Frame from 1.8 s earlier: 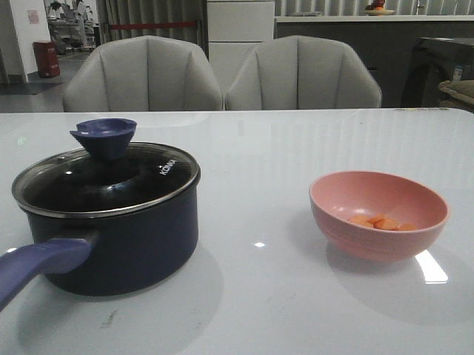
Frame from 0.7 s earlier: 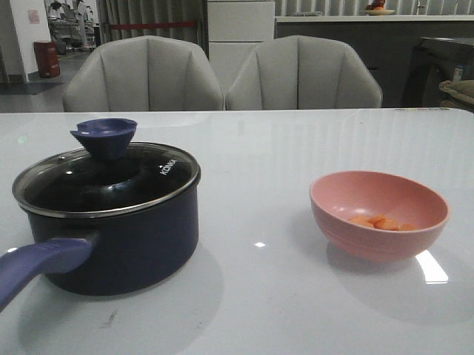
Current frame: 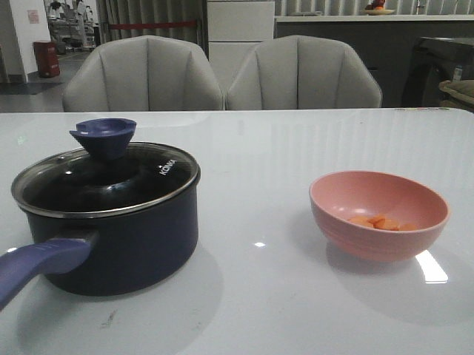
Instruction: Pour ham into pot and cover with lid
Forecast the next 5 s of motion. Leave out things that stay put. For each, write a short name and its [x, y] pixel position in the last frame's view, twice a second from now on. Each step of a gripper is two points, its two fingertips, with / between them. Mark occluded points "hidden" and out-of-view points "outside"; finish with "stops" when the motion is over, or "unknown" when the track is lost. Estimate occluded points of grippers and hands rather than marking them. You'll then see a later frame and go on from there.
glass lid with blue knob: [106, 176] [106, 176] [106, 176] [106, 176] [106, 176] [106, 176] [106, 176] [109, 162] [113, 141] hidden hidden
robot's left gripper: outside outside outside/[45, 18] [109, 91]/[171, 80] [103, 117]/[166, 109] [108, 145]/[167, 140] [116, 142]/[161, 138] [118, 125]/[160, 122] [80, 77]/[120, 73] outside outside

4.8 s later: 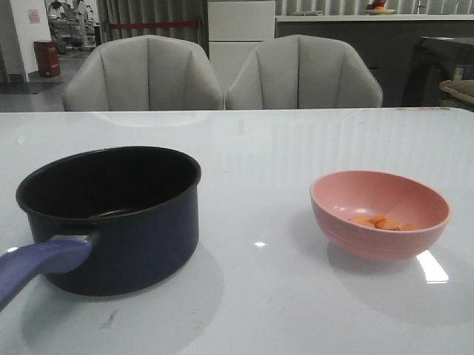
robot's right gripper: outside outside outside outside outside outside outside outside outside [451, 165]/outside [418, 216]/[458, 218]

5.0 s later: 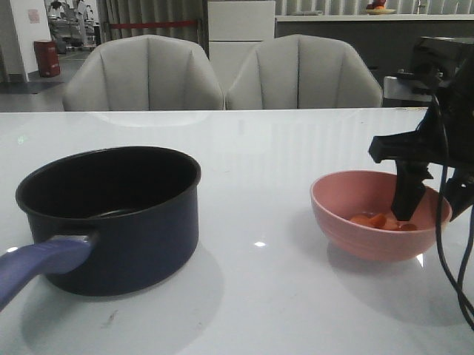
pink bowl: [379, 214] [368, 206] [323, 133] [191, 54] [109, 49] [100, 48] [92, 47] [137, 54] [238, 85] [331, 127] [378, 205]
orange ham slices: [382, 224] [370, 215] [326, 149] [191, 91] [116, 96] [113, 149] [110, 201] [109, 215] stops
robot's right gripper: [418, 216]/[457, 219] [418, 216]/[437, 217] [370, 114]/[385, 113] [226, 19]/[240, 14] [128, 1]/outside [123, 26]/[135, 11] outside [169, 4]/outside [215, 68]/[230, 65] [386, 125]/[400, 124] [420, 211]/[436, 211]

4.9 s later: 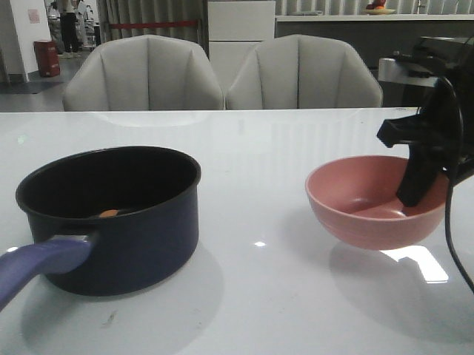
pink bowl: [378, 202] [381, 219] stops
robot's right gripper: [420, 201]/[436, 201] [407, 199]/[443, 201] [442, 70]/outside outside outside stops

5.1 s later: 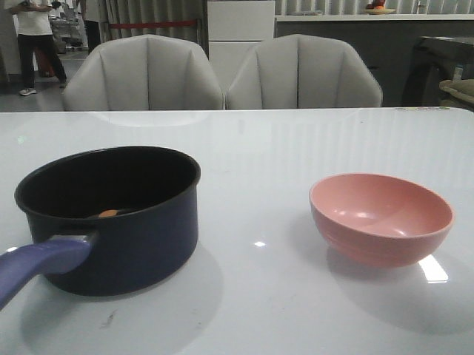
glass lid with blue knob: hidden hidden [41, 100] [111, 163] [116, 163] [113, 168] [109, 172] [108, 173] stops
robot's left gripper: outside outside [42, 58]/[76, 57] [125, 121]/[156, 123] [129, 121]/[161, 122] [124, 131]/[156, 133] [116, 132]/[157, 136] [104, 119]/[148, 124] [70, 43]/[117, 43] outside outside

